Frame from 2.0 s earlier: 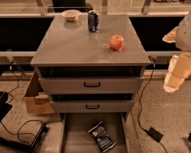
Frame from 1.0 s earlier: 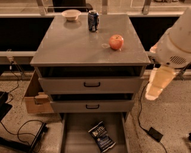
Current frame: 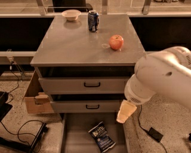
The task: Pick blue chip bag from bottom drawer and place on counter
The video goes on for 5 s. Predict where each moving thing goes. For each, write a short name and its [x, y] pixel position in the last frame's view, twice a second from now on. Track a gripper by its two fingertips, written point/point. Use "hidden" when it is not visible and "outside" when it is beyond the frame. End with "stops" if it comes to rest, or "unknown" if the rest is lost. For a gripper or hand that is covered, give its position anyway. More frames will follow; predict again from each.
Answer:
robot gripper: [120, 121]/[127, 82] [115, 124]/[123, 89] [113, 127]/[120, 93] [110, 132]/[118, 99] [108, 141]/[120, 106] [108, 144]/[121, 110] [109, 142]/[121, 108] [107, 147]/[120, 116] [107, 150]/[121, 123] [103, 152]/[117, 131] [102, 152]/[114, 131]

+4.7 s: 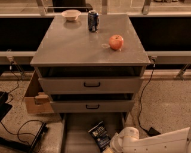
robot gripper: [103, 152]/[116, 134] [101, 152]/[114, 130] [100, 148]/[112, 127] [99, 145]/[112, 125] [99, 145]/[112, 125] [98, 146]/[110, 127] [99, 145]/[108, 130] [100, 143]/[105, 135] [101, 141]/[105, 135] [103, 139]/[105, 133] [103, 139]/[106, 133]

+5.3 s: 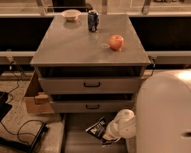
blue Kettle chip bag: [103, 133] [102, 126] [102, 120] [100, 116] hidden hidden hidden hidden hidden hidden hidden
robot gripper: [103, 137]/[107, 131] [103, 130]/[106, 124] [103, 124]/[106, 118] [101, 121]/[105, 115] [97, 115]/[101, 108] [92, 106]/[95, 99] [88, 97]/[91, 90] [86, 91]/[89, 84] [89, 90]/[92, 83] [86, 85]/[90, 78] [85, 78]/[88, 71]

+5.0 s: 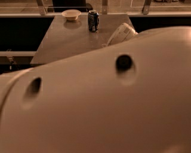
blue Kettle chip bag: hidden hidden hidden hidden [91, 75] [91, 75] [92, 75] [101, 70] [109, 56] [99, 34] [88, 28]
robot gripper: [85, 78]/[88, 71] [86, 80]/[89, 73] [88, 84]/[91, 77] [90, 86]/[93, 77] [94, 77]/[96, 66] [94, 77]/[97, 66] [94, 77]/[97, 66] [103, 74]/[107, 61] [111, 61]/[116, 46] [102, 39]/[107, 22] [90, 33]/[95, 18]

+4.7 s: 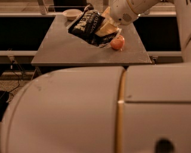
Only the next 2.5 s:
blue Kettle chip bag: [93, 28] [85, 28] [85, 28] [88, 28] [88, 37] [87, 46]
robot gripper: [96, 34]/[102, 16] [87, 33]/[91, 18] [87, 33]/[90, 18] [90, 33]/[94, 17] [94, 38]/[96, 13] [97, 42]/[98, 9]

